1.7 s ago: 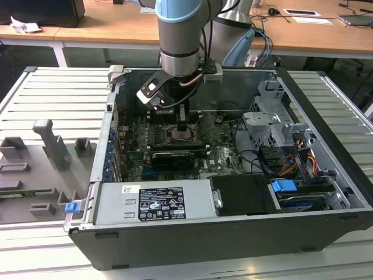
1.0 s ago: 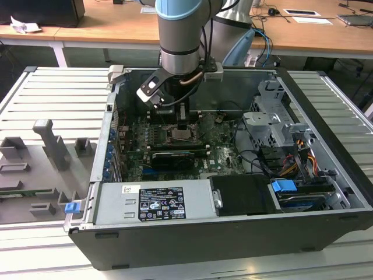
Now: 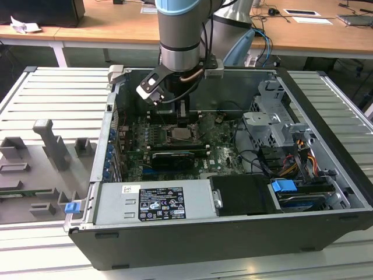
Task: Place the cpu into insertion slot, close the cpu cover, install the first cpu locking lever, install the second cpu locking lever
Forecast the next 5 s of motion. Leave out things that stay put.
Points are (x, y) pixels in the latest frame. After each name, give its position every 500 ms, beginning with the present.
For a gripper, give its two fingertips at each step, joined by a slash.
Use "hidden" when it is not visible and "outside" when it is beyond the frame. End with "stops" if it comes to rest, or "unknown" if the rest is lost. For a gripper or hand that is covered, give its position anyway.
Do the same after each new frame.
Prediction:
gripper: (183, 129)/(183, 129) (183, 127)/(183, 127) (183, 126)/(183, 126) (183, 125)/(183, 125) (185, 125)/(185, 125) (186, 124)/(186, 124) (187, 124)/(187, 123) (187, 121)/(187, 121) (190, 118)/(189, 118) (193, 118)/(193, 118) (195, 118)/(195, 118)

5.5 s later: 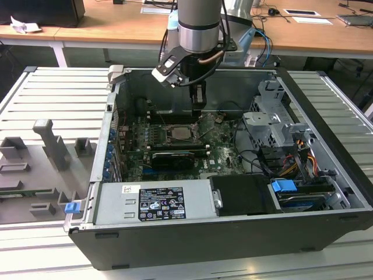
gripper: (196, 118)/(196, 118) (198, 118)/(198, 118) (199, 117)/(199, 117) (201, 116)/(201, 115) (205, 115)/(205, 115) (206, 115)/(206, 115) (208, 115)/(208, 115) (210, 115)/(210, 115) (213, 115)/(213, 115) (215, 115)/(215, 115) (218, 115)/(218, 115)

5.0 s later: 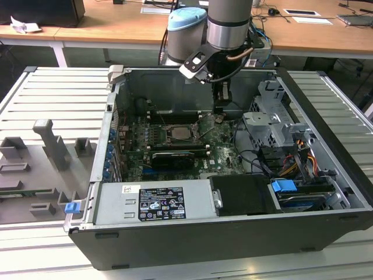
gripper: (218, 115)/(218, 115) (220, 115)/(220, 115) (221, 115)/(221, 115) (222, 115)/(222, 115) (227, 115)/(227, 114) (226, 118)/(226, 118) (226, 120)/(226, 120) (225, 121)/(225, 121) (222, 122)/(222, 122) stops

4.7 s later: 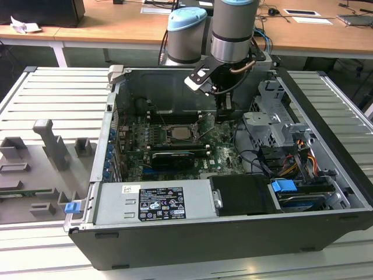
gripper: (221, 123)/(220, 122) (219, 123)/(219, 123) (218, 123)/(218, 123) (217, 123)/(217, 123) (217, 123)/(217, 123) (215, 123)/(215, 123) (213, 123)/(213, 123) (212, 123)/(212, 123) (211, 123)/(211, 123) stops

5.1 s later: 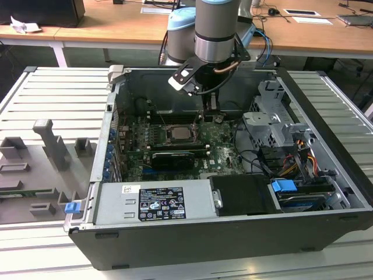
metal CPU socket cover: (198, 123) (197, 123) (196, 123) (195, 123) (193, 123) (188, 128) (183, 132) stops
gripper: (208, 123)/(208, 123) (207, 123)/(207, 123) (206, 123)/(206, 123) (204, 123)/(204, 123) (202, 123)/(202, 123) (201, 123)/(201, 123) (199, 123)/(199, 123) (198, 123)/(198, 123) (195, 123)/(195, 123) (191, 124)/(191, 123) (188, 124)/(188, 123)

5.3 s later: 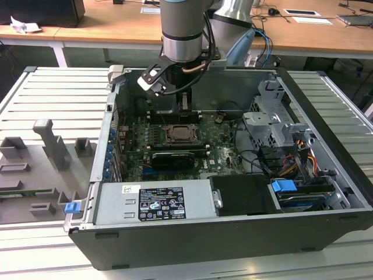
gripper: (185, 124)/(185, 124) (182, 124)/(182, 124) (181, 124)/(181, 123) (182, 122)/(182, 122) (182, 121)/(182, 121) (182, 120)/(182, 120) (182, 118)/(182, 118) (182, 117)/(182, 116) (182, 114)/(182, 114) stops

